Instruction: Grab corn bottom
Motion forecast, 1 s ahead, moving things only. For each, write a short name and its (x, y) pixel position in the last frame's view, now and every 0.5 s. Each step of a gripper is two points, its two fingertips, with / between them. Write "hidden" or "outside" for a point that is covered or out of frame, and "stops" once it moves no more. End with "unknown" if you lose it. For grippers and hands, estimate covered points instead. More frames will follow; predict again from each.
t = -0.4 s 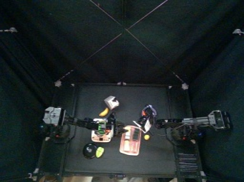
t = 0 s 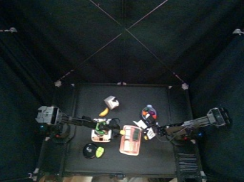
robot's right gripper: (141, 135)/(144, 131) (145, 142)/(149, 137) (145, 140)/(150, 134)

